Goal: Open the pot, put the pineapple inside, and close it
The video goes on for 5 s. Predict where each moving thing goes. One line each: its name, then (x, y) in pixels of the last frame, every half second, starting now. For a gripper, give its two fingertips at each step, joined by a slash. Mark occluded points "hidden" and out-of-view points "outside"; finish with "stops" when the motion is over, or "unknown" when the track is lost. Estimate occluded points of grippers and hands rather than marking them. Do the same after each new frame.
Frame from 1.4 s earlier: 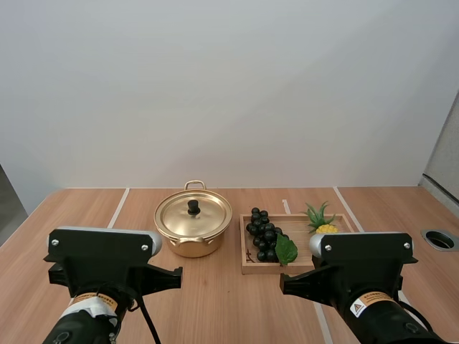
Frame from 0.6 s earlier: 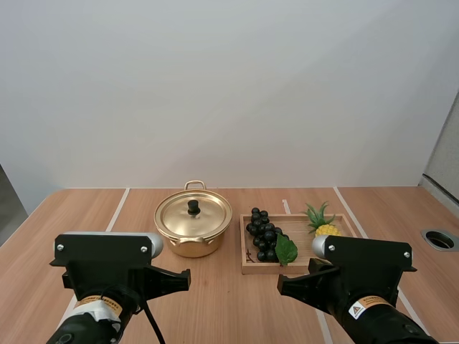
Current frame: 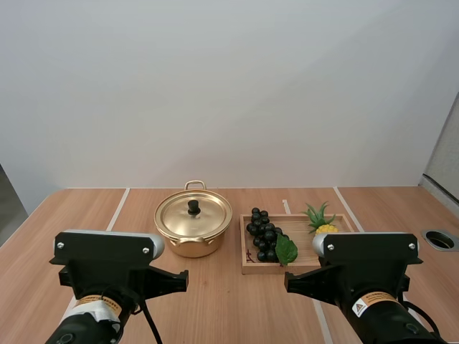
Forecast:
robot's left gripper: (145, 247)/(145, 247) (145, 246)/(145, 246) (144, 242)/(144, 242) (141, 223)/(141, 223) (108, 125)/(108, 125) outside outside outside (137, 80)/(137, 80) (170, 156)/(170, 156) (176, 192)/(181, 194)
robot's right gripper: (325, 256)/(325, 256) (327, 256)/(327, 256) (327, 256)/(327, 256) (335, 224)/(335, 224) (360, 132)/(393, 128) outside outside (387, 57)/(388, 57) (369, 133)/(369, 133) (361, 166)/(361, 166) (360, 174)/(360, 174)

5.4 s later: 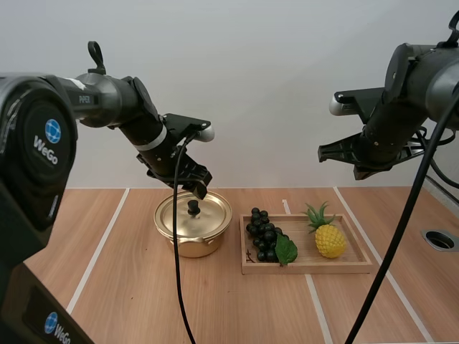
gold pot lid with black knob: (193, 214) (193, 214) (193, 214) (193, 214) (189, 176) (176, 80) (162, 17) hidden hidden hidden hidden
robot's left gripper: (179, 186)/(205, 196) (181, 198)/(205, 208) (187, 204)/(210, 214) (195, 208)/(204, 212) (195, 194)/(204, 198) (182, 78)/(194, 85) outside outside outside outside outside
robot's right gripper: (358, 173)/(358, 173) (355, 173)/(356, 173) (351, 172)/(352, 172) (352, 172)/(352, 172) (351, 167)/(351, 167) (343, 191)/(344, 191) (329, 204)/(351, 204) (322, 201)/(357, 202) (319, 230)/(353, 231) (316, 246)/(349, 247) (317, 237)/(348, 237)

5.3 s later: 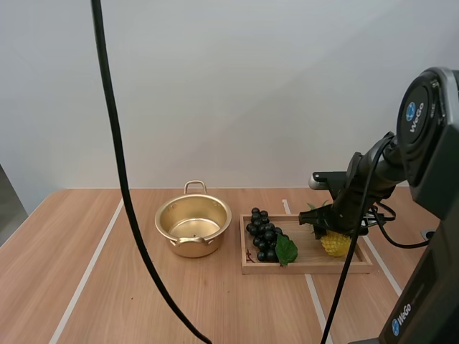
yellow toy pineapple: (331, 233) (300, 186) (247, 117) (212, 161) (203, 195) (202, 208) (200, 215) (198, 223) stops
robot's right gripper: (318, 236)/(345, 237) (319, 166)/(346, 165) (235, 103)/(262, 97) (192, 179)/(212, 166) (192, 207)/(211, 193) (193, 228)/(211, 213) (193, 237)/(210, 223) (188, 240)/(209, 225) (187, 239)/(208, 223) (179, 207)/(202, 192) (179, 150)/(205, 133)

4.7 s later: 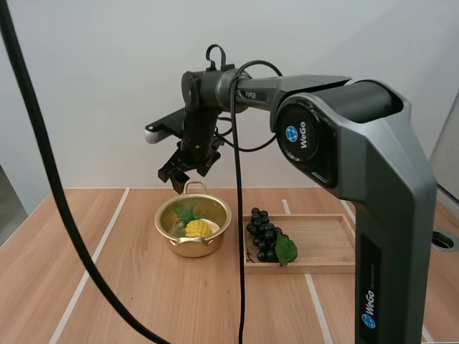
gold pot lid with black knob: hidden hidden hidden hidden (183, 137) (187, 174) (187, 200) (191, 209) (192, 211) stops
robot's left gripper: outside outside outside outside (179, 89)/(191, 95) (188, 164)/(197, 169) (188, 189)/(197, 194) (192, 200)/(201, 205) (192, 202)/(201, 207) (195, 203)/(204, 207) (189, 201)/(212, 213)
robot's right gripper: (177, 190)/(200, 174) (201, 117)/(229, 100) (305, 26)/(349, 8) outside (349, 87)/(350, 87) (335, 132)/(335, 132) (333, 138)/(333, 138) stops

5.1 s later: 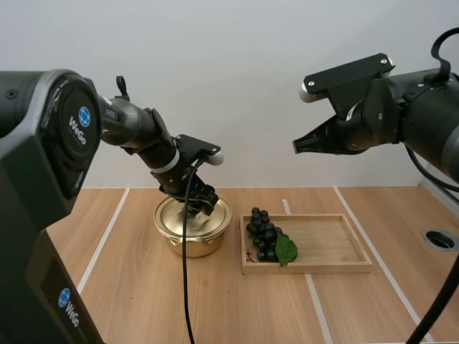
robot's left gripper: (189, 200)/(212, 213) (187, 167)/(212, 181) (172, 74)/(199, 93) (148, 39)/(148, 39) outside (39, 98)/(39, 98) (106, 184)/(106, 184) (125, 229)/(125, 229) (130, 241)/(130, 241) (133, 245)/(133, 245) (134, 245)/(134, 245)
robot's right gripper: (333, 138)/(333, 138) (333, 138)/(333, 138) (332, 137)/(332, 137) (351, 97)/(352, 97) (420, 42)/(421, 42) (436, 37)/(436, 37) (359, 183)/(359, 183) (343, 244)/(344, 244) (343, 254)/(343, 254) (339, 255)/(339, 255) (342, 269)/(342, 269)

